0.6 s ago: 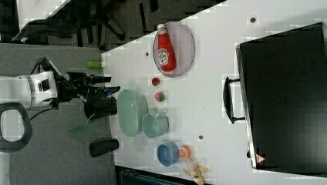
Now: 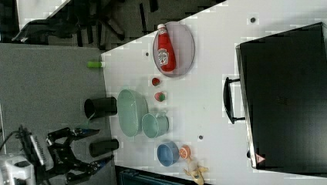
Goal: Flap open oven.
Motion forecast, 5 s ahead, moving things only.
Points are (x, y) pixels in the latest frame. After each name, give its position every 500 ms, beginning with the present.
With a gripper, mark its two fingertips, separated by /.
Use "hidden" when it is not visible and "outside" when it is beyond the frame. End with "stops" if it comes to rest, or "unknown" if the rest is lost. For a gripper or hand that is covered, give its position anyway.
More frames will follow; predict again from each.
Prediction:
oven door with black handle: (238, 100) (238, 100) (238, 100) (238, 100) (238, 100) (238, 100) (238, 100) (238, 100) (236, 100) (233, 99) (230, 99)
robot gripper: (100, 131)/(113, 156) (117, 128)/(128, 146) (135, 126)/(142, 136) (159, 124)/(164, 128) (194, 113)/(199, 117) (223, 103)/(229, 107) (232, 102)/(239, 104) (236, 101)/(244, 102) (230, 101)/(237, 101) (222, 101)/(229, 101) (215, 102)/(221, 102)

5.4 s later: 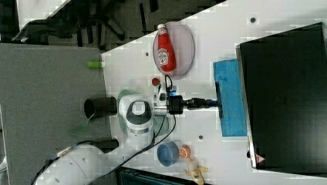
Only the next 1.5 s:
robot gripper: (215, 103)/(219, 103) (217, 103)/(221, 103) (196, 100)/(199, 102) (170, 98)/(172, 101)

